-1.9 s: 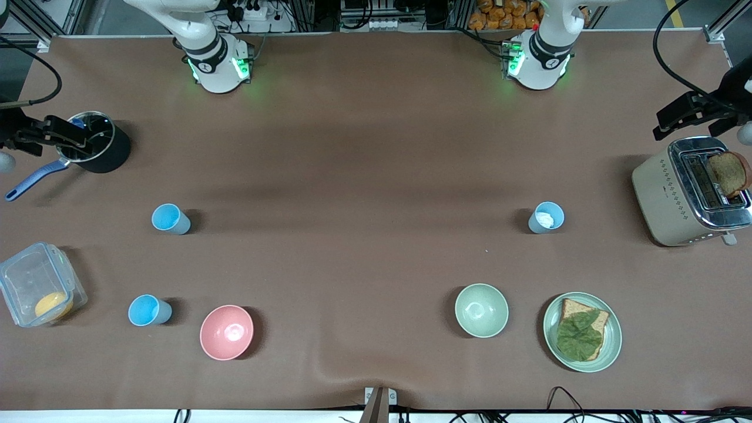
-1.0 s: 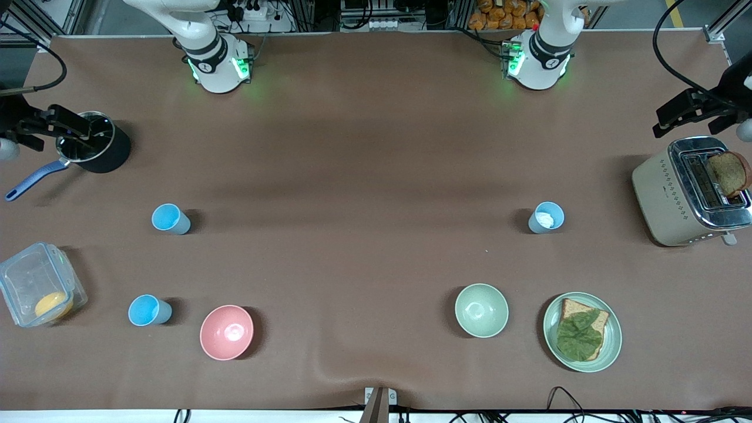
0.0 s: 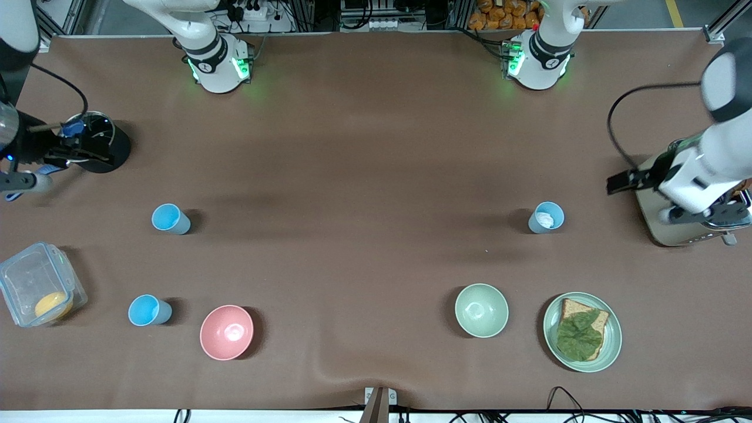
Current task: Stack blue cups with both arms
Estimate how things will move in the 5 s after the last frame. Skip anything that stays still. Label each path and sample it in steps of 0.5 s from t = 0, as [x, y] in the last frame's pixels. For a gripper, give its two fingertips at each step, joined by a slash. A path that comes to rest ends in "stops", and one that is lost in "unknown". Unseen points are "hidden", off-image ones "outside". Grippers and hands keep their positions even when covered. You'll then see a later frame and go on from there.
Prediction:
blue cup with white contents: [546, 217] [546, 217] [546, 218] [544, 219] [524, 216] [457, 203] [390, 190] [377, 185] [374, 190] hidden hidden
robot's left gripper: [611, 190]/[653, 187] [573, 216]/[607, 213] [559, 225]/[588, 223] [553, 223]/[572, 222] [544, 223]/[546, 223] [479, 220]/[480, 220] [400, 190]/[401, 189] [384, 182]/[385, 182] [383, 190]/[384, 189] [380, 194]/[383, 194] [376, 209]/[400, 204]
robot's right gripper: [67, 163]/[111, 160] [93, 179]/[131, 177] [110, 208]/[143, 210] [115, 212]/[146, 215] [122, 218]/[152, 220] [132, 226]/[162, 226] [142, 226]/[167, 227] [140, 224]/[169, 225] [141, 224]/[170, 225] [141, 224]/[171, 225] [153, 211]/[181, 212]

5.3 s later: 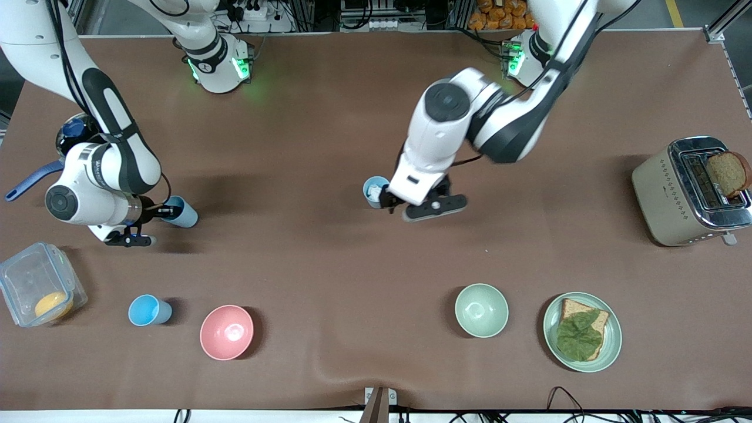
blue cup: [180, 211] [228, 206] [277, 200] [328, 190] [364, 182] [374, 184] stops
robot's left gripper: [393, 210]/[429, 202] [450, 224]/[488, 213] [522, 228]/[565, 219] [614, 205]/[665, 201] [637, 183]/[692, 181] [651, 169]/[709, 168] [652, 164]/[704, 163] [646, 157]/[697, 154] [641, 143]/[693, 140] stops
robot's right gripper: [161, 212]/[178, 213] [179, 212]/[180, 212] [249, 208]/[250, 208] [328, 185]/[329, 186] [362, 182]/[364, 183] [365, 183]/[366, 184] [362, 180]/[375, 186] [298, 191]/[327, 207] [196, 200]/[231, 209] [87, 180]/[130, 181] [78, 168]/[122, 167]

